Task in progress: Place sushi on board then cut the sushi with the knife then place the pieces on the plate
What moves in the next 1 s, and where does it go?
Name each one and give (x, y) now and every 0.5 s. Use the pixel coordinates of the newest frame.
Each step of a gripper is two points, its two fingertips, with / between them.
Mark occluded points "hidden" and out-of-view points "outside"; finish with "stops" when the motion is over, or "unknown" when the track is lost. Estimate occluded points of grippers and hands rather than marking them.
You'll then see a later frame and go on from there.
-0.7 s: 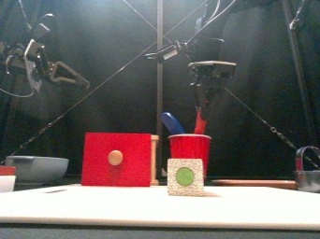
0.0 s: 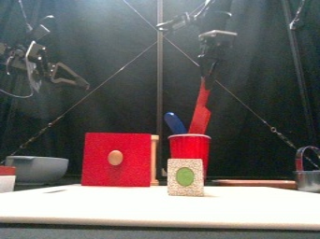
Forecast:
red plastic knife: (201, 112) (201, 92) (187, 80)
left gripper: (89, 85)/(87, 89) (90, 82)/(88, 88) (96, 64)/(98, 76)
right gripper: (209, 89)/(205, 87) (226, 66)/(223, 63) (224, 63)/(225, 60)

